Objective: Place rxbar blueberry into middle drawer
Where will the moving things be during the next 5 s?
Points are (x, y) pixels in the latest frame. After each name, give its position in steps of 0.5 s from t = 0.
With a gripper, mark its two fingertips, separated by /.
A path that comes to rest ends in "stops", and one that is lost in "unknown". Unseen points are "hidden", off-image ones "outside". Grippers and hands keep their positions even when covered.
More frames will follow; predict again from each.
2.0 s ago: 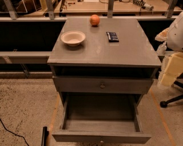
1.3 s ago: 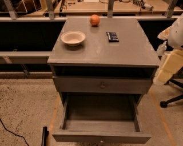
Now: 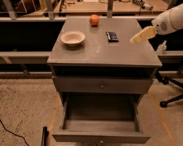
dark blue rxbar blueberry bar: (113, 37) (113, 37) (113, 37) (113, 37) (113, 37) (113, 37) (113, 37) (112, 37) (114, 36) (118, 35) (122, 32)
robot gripper with yellow fingers: (131, 42)/(133, 40) (125, 40)/(126, 38) (118, 37)/(120, 35) (111, 35)/(113, 34) (106, 35)/(112, 34) (104, 36)/(114, 35) (105, 38)/(119, 38) (107, 38)/(117, 38) (110, 37)/(118, 36) (113, 35)/(120, 35) (118, 33)/(124, 31)

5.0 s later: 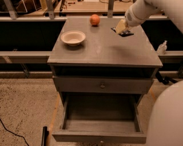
dark blue rxbar blueberry bar: (122, 32) (122, 33) (125, 37) (129, 43) (132, 55) (134, 68) (134, 80) (123, 87) (120, 88) (119, 92) (118, 100)
robot gripper with yellow fingers: (118, 33)/(124, 31) (118, 34)/(124, 32) (120, 37)/(128, 36) (123, 42)/(132, 41) (125, 54)/(136, 53) (127, 66)/(138, 66) (127, 78)/(138, 78) (118, 87)/(128, 88) (115, 88)/(124, 89) (115, 92)/(123, 93) (114, 99)/(122, 102)

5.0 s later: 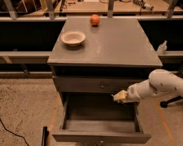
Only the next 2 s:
dark blue rxbar blueberry bar: (118, 100) (116, 109) (114, 118) (113, 124) (112, 124)
robot gripper with yellow fingers: (114, 99)/(122, 102) (112, 105)/(122, 108) (110, 111)/(122, 114) (110, 112)/(124, 116) (113, 105)/(129, 110)

